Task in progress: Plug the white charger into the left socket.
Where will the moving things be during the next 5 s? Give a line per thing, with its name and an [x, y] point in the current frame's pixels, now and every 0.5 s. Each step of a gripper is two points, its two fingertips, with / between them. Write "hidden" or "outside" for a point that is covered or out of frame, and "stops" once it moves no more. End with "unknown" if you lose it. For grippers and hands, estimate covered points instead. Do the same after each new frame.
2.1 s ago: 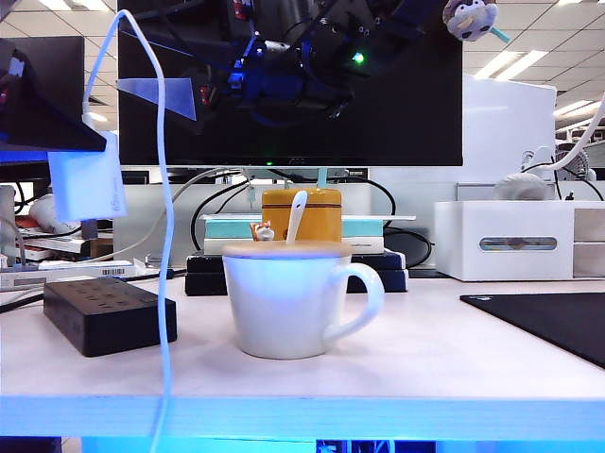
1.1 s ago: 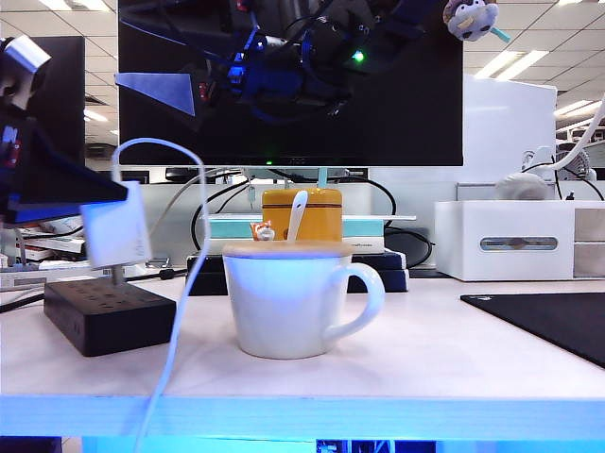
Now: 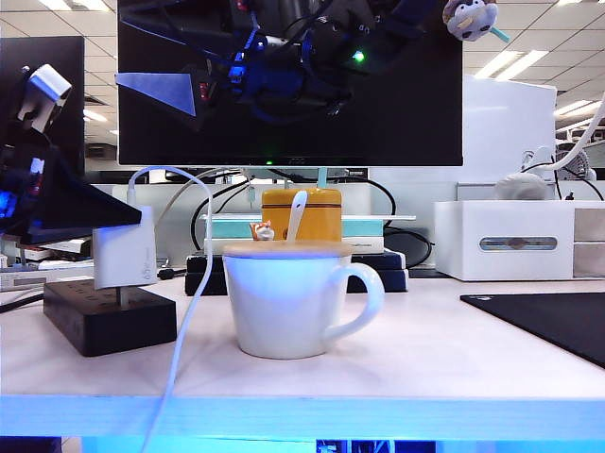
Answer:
white charger with cable: [125, 248] [129, 248] [129, 248] [129, 248] [129, 248] [129, 248] [129, 248] [130, 248] [130, 249] [130, 254] [129, 266]
robot's left gripper: [129, 230]/[140, 224] [139, 235]/[150, 229] [134, 238]/[145, 233] [134, 237]/[145, 233] [134, 238]/[145, 234] [134, 237]/[145, 233] [134, 237]/[145, 233] [137, 238]/[148, 234] [138, 238]/[149, 234] [138, 241]/[148, 237] [134, 259]/[144, 256]
robot's right gripper: [123, 13]/[119, 78] [120, 25]/[121, 91] [131, 131]/[132, 133] [137, 167]/[138, 169] [133, 147]/[134, 149] [131, 186]/[132, 187] [120, 200]/[122, 201] [125, 210]/[126, 211] [121, 217]/[123, 218] [117, 224]/[119, 225] [114, 236]/[115, 237]

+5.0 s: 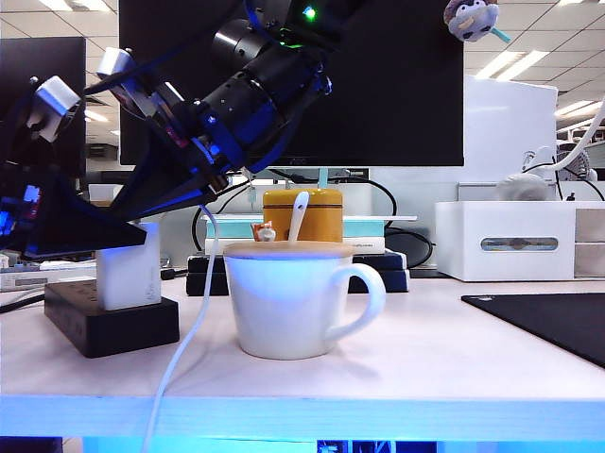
robot's left gripper: [134, 259]/[144, 256] [133, 255]/[145, 251] [116, 288]/[149, 267] [105, 204]/[142, 182] [80, 110]/[111, 91] outside outside outside outside outside outside
robot's right gripper: [113, 236]/[115, 237] [113, 233]/[115, 234] [112, 231]/[114, 232] [135, 199]/[137, 200] [156, 57]/[158, 58] outside outside outside [518, 94]/[521, 94] [547, 242]/[551, 241] [579, 315]/[582, 315]

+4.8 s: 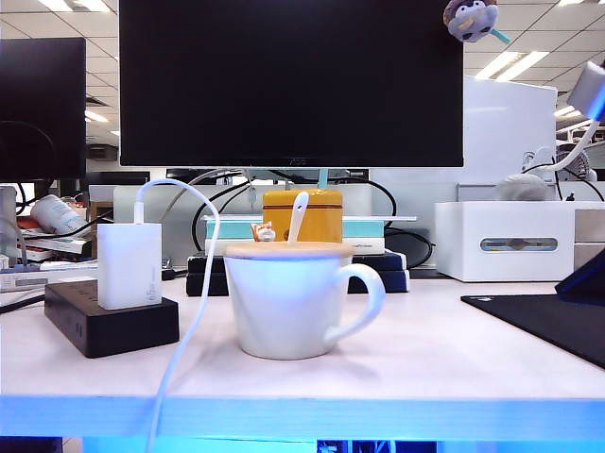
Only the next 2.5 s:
robot's right gripper: [571, 299]/[574, 299] [579, 315]/[582, 314] [580, 287]/[584, 287] outside outside outside

